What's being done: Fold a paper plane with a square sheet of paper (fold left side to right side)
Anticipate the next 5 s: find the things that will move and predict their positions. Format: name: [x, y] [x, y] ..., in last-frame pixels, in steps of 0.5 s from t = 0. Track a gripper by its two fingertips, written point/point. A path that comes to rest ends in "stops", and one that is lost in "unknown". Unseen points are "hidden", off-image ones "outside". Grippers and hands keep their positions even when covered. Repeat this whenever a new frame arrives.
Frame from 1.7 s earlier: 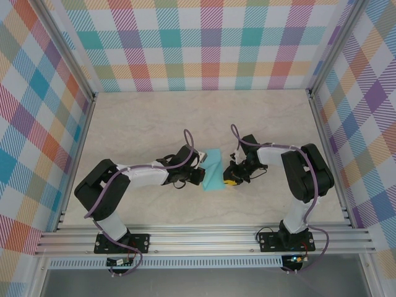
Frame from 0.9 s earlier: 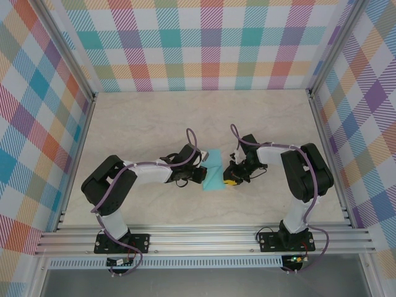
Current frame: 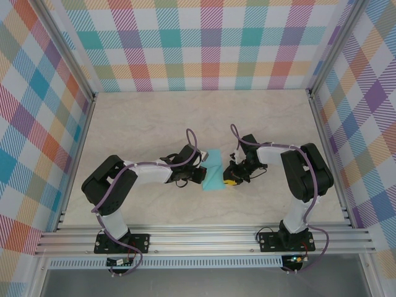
robot's left gripper: [203, 174]/[203, 174] [203, 175]/[203, 175] [204, 174]/[204, 174] [204, 174]/[204, 174] [204, 174]/[204, 174] [204, 174]/[204, 174] [202, 168]/[205, 169] [208, 183]/[211, 184] [207, 186]/[210, 187] stops
robot's right gripper: [223, 182]/[224, 183] [223, 182]/[224, 183] [222, 182]/[224, 182] [213, 167]/[214, 167] [209, 172]/[210, 173] [211, 175]/[212, 176] [212, 176]/[212, 176] [212, 176]/[212, 176] [212, 175]/[212, 176] [214, 173]/[214, 173] [211, 182]/[211, 182]

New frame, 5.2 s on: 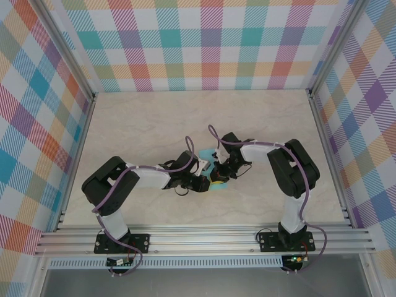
light blue paper: [212, 170] [212, 170] [212, 170] [212, 170] [212, 170] [212, 170] [211, 171] [211, 171] [211, 171] [211, 169] [213, 156]
robot's left gripper: [209, 187]/[209, 188] [209, 187]/[209, 188] [208, 188]/[209, 188] [207, 188]/[208, 188] [206, 188]/[207, 189] [205, 188]/[207, 189] [201, 193]/[202, 193] [189, 185]/[196, 186] [197, 176]/[204, 176] [200, 174]/[202, 174] [186, 156]/[198, 154]
robot's right gripper: [212, 182]/[212, 182] [214, 180]/[214, 180] [220, 171]/[220, 171] [223, 167]/[223, 167] [218, 165]/[218, 165] [215, 174]/[215, 174] [215, 174]/[215, 174] [216, 159]/[223, 160] [218, 163]/[226, 166] [212, 169]/[218, 172] [217, 156]/[217, 156]

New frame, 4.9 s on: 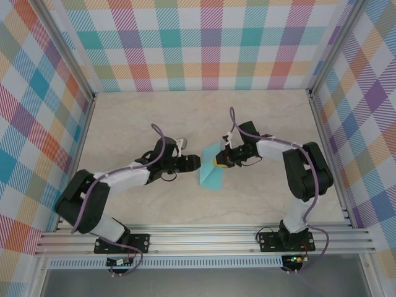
light blue paper: [211, 166] [219, 116] [211, 114] [203, 111] [193, 133] [190, 151] [195, 158] stops
robot's left gripper: [189, 164]/[200, 162] [186, 129]/[195, 126] [199, 122]/[201, 121] [197, 124]/[197, 124] [185, 149]/[185, 149] [192, 162]/[192, 162] [205, 161]/[218, 164] [175, 156]/[188, 153] [178, 159]/[189, 154] [182, 162]/[192, 157] [187, 160]/[190, 159]
robot's right gripper: [214, 164]/[214, 164] [223, 117]/[223, 117] [213, 112]/[213, 112] [217, 114]/[219, 115] [259, 139]/[268, 146] [264, 145]/[273, 151] [256, 154]/[262, 158] [212, 140]/[219, 143] [197, 140]/[204, 144] [199, 143]/[206, 146] [199, 143]/[206, 146]

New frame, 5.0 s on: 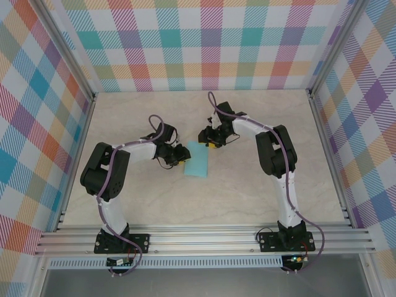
light blue paper: [196, 159] [200, 161] [203, 163] stops
robot's left gripper: [187, 160]/[190, 158] [189, 161]/[189, 161] [194, 164]/[194, 164] [193, 164]/[193, 164] [193, 164]/[193, 164] [189, 166]/[193, 164] [194, 148]/[200, 146] [206, 154]/[210, 153] stops
robot's right gripper: [199, 143]/[206, 146] [201, 145]/[210, 147] [204, 176]/[213, 169] [193, 186]/[201, 174] [192, 178]/[195, 173] [194, 177]/[194, 177] [196, 178]/[196, 178] [197, 177]/[197, 177] [205, 171]/[205, 171] [209, 169]/[209, 169] [210, 169]/[210, 169]

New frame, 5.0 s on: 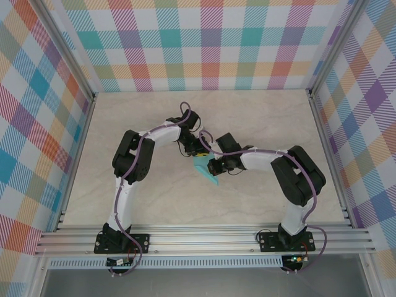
robot's left gripper: [206, 155]/[209, 155] [206, 156]/[209, 155] [206, 155]/[209, 155] [204, 153]/[209, 152] [195, 152]/[197, 151] [204, 167]/[206, 166] [203, 169]/[204, 168] stops
robot's right gripper: [210, 169]/[210, 169] [210, 169]/[210, 169] [210, 169]/[210, 169] [209, 169]/[209, 169] [209, 169]/[209, 169] [209, 169]/[209, 169] [209, 169]/[209, 169] [208, 167]/[213, 165] [205, 180]/[209, 180] [207, 183]/[209, 182] [210, 186]/[212, 186]

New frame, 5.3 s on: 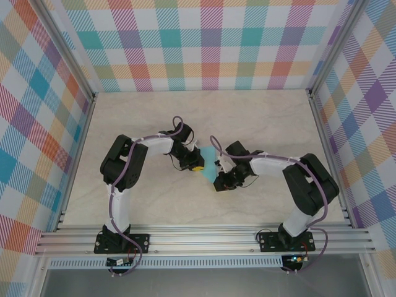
robot's left gripper: [203, 169]/[204, 169] [203, 169]/[204, 169] [203, 168]/[205, 167] [203, 167]/[204, 166] [208, 175]/[210, 175] [208, 177]/[209, 177] [204, 174]/[205, 174] [192, 164]/[195, 164] [183, 155]/[189, 153] [194, 160]/[201, 157] [200, 155]/[203, 154]
robot's right gripper: [215, 190]/[217, 190] [210, 182]/[210, 182] [212, 183]/[212, 183] [211, 184]/[211, 184] [211, 184]/[211, 184] [211, 184]/[211, 184] [211, 184]/[211, 184] [211, 184]/[211, 184] [212, 176]/[215, 176] [211, 171]/[218, 168] [206, 178]/[215, 172]

